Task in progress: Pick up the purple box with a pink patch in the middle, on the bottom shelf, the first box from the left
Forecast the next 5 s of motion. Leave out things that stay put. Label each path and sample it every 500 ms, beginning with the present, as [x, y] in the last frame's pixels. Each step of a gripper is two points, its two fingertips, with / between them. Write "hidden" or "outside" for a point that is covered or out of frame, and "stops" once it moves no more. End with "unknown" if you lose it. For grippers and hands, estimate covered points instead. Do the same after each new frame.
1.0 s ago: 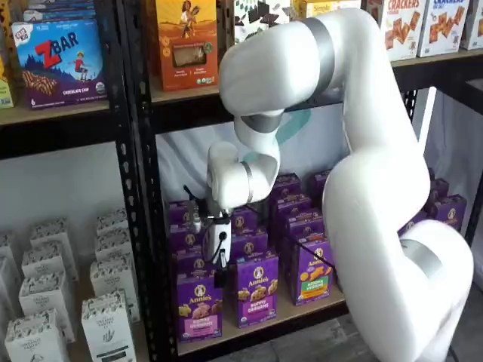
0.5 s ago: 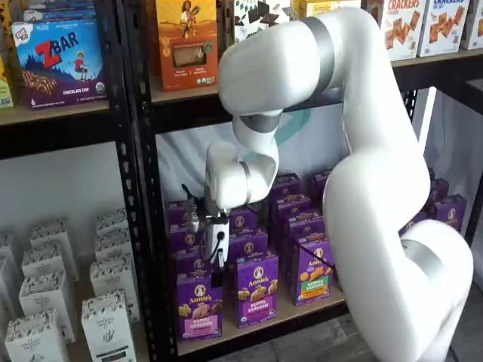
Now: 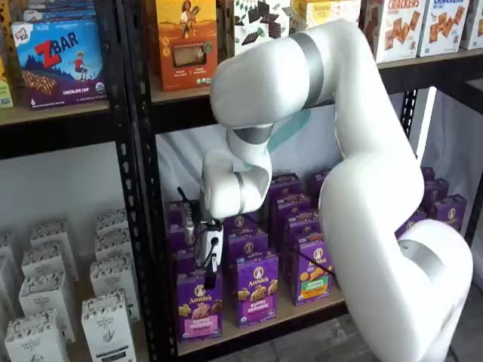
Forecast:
robot gripper: [210, 288]/[205, 274] [210, 289]/[205, 274] [211, 295]/[205, 279] [211, 302]/[205, 287] [211, 306]/[205, 290] [211, 306]/[205, 291] [211, 305]/[206, 292] [210, 304]/[206, 294] [209, 303]/[206, 295] [210, 302]/[208, 295] [213, 301]/[211, 294]

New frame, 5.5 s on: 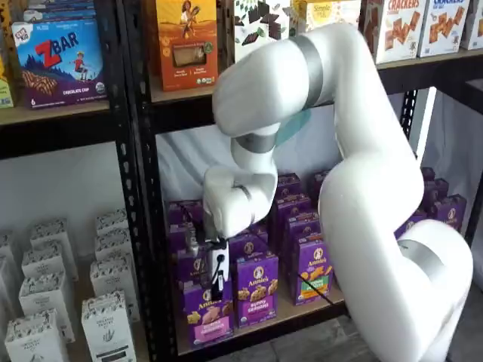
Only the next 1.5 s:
purple box with pink patch: [208, 313] [226, 308] [241, 297] [245, 290]
robot gripper: [217, 300]/[214, 293] [234, 292]/[232, 284] [250, 280]/[247, 273] [254, 273]/[251, 266]

